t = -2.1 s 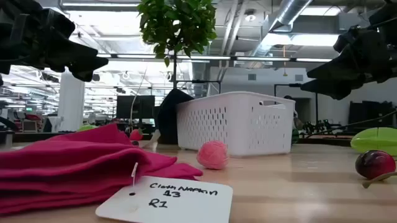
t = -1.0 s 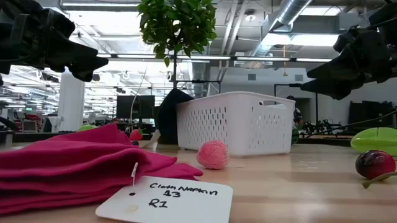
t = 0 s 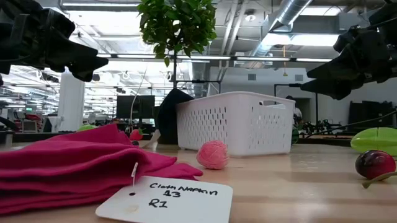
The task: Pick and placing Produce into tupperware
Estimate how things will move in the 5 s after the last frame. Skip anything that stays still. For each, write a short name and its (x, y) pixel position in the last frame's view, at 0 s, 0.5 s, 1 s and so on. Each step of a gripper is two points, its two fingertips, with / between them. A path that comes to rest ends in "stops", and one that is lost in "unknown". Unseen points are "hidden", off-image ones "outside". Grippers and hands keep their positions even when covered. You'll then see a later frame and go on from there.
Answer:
robot's left gripper: (107, 63)/(98, 56) (107, 63)/(98, 56) (107, 63)/(98, 56) (107, 63)/(98, 56) (112, 53)/(106, 44) (107, 14)/(98, 1) (138, 28)/(136, 17) (154, 55)/(156, 46) (155, 51)/(157, 40) (157, 45)/(159, 34) (157, 45)/(159, 34)
robot's right gripper: (308, 76)/(301, 88) (308, 76)/(301, 88) (308, 76)/(301, 87) (307, 71)/(299, 80) (309, 22)/(298, 45) (313, 12)/(300, 36) (290, 14)/(286, 37) (341, 75)/(353, 76) (354, 99)/(358, 94) (378, 113)/(379, 104) (363, 106)/(363, 109)

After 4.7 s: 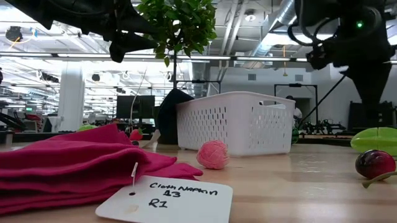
green starfruit: (378, 141) (378, 141) (377, 141) (377, 141) (369, 141) (358, 139) (338, 124) (312, 95) (283, 75) (267, 85) (251, 94)
robot's right gripper: (371, 111)/(374, 107) (371, 107)/(371, 108) (386, 130)/(388, 123) (388, 148)/(390, 140) (371, 152)/(374, 146) (365, 152)/(367, 147) (336, 130)/(339, 129) (312, 98)/(315, 102) (277, 72)/(281, 81) (253, 86)/(258, 94) (244, 97)/(249, 103)

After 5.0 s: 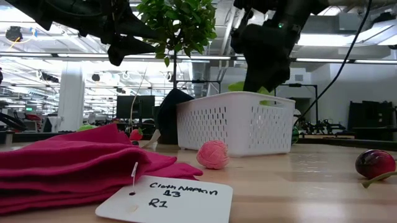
green starfruit: (251, 94) (255, 109) (259, 125) (278, 135) (299, 136) (293, 136) (293, 136) (278, 135) (263, 133) (257, 133) (256, 133)
white plastic basket: (236, 124) (237, 124) (238, 124) (256, 123) (279, 123) (274, 123) (274, 123) (261, 124) (248, 124) (243, 124) (243, 124)
dark blue cloth with tag: (173, 115) (174, 115) (174, 115) (185, 113) (201, 110) (199, 111) (199, 111) (192, 113) (186, 115) (183, 116) (182, 116)
robot's right gripper: (244, 97)/(249, 103) (237, 90)/(241, 99) (247, 88)/(250, 101) (328, 80)/(307, 100) (335, 83)/(308, 98) (308, 48)/(292, 57) (343, 73)/(342, 74) (332, 110)/(332, 110) (287, 104)/(287, 104) (289, 103)/(288, 104) (362, 94)/(353, 98)

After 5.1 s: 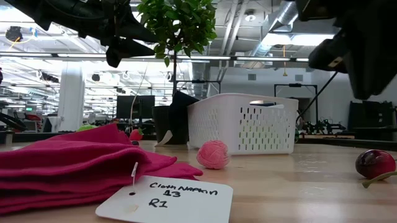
dark red cherry: (375, 165) (375, 165) (375, 165) (354, 158) (329, 143) (286, 98) (253, 83) hidden hidden hidden hidden
robot's left gripper: (154, 53)/(157, 42) (154, 53)/(157, 42) (157, 57)/(160, 47) (157, 57)/(160, 47) (157, 57)/(160, 47) (157, 57)/(160, 47) (157, 57)/(160, 47) (157, 57)/(160, 46) (158, 55)/(160, 45) (136, 61)/(140, 54) (120, 86)/(126, 81)
robot's right gripper: (376, 91)/(363, 97) outside/(374, 125) outside/(392, 168) outside (352, 150)/(352, 150) (305, 90)/(304, 90) (272, 86)/(271, 86) (250, 95)/(249, 94) (276, 74)/(274, 74) outside (274, 1)/(273, 2)

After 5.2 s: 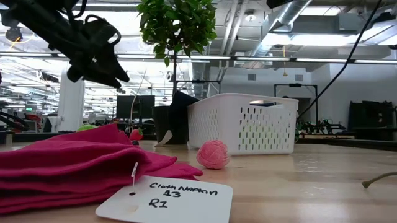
robot's left gripper: (120, 85)/(127, 80) (116, 81)/(128, 74) (109, 79)/(117, 74) (95, 82)/(99, 83) (86, 105)/(85, 108) (95, 112)/(95, 112) (101, 111)/(101, 111) (101, 111)/(101, 111) (95, 113)/(98, 110) (88, 116)/(92, 115) (86, 119)/(91, 118)
robot's right gripper: (270, 4)/(270, 6) (274, 11)/(274, 13) outside outside outside outside outside (286, 26)/(282, 29) (287, 96)/(286, 97) (294, 128)/(292, 129) (302, 151)/(300, 151)

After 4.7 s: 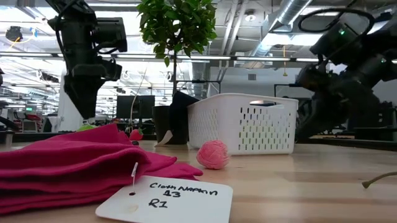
white plastic basket: (243, 124) (231, 124) (223, 123) stops
dark blue cloth with tag: (182, 116) (174, 117) (167, 117) stops
round light green produce: (88, 134) (88, 134) (88, 134) (88, 134) (88, 134) (88, 134) (88, 134) (88, 134) (88, 134) (97, 127) hidden
robot's left gripper: (86, 118)/(90, 118) (86, 119)/(91, 118) (87, 119)/(91, 118) (89, 119)/(93, 118) (89, 119)/(92, 118) (92, 118)/(96, 117) (84, 132)/(88, 133) (86, 138)/(88, 140) (86, 138)/(88, 140) (96, 131)/(97, 131) (116, 107)/(115, 103)
robot's right gripper: (297, 139)/(295, 139) (296, 148)/(294, 148) (291, 64)/(288, 67) (325, 35)/(320, 37) (327, 34)/(322, 37) (328, 46)/(323, 49) (328, 50)/(323, 53) stops

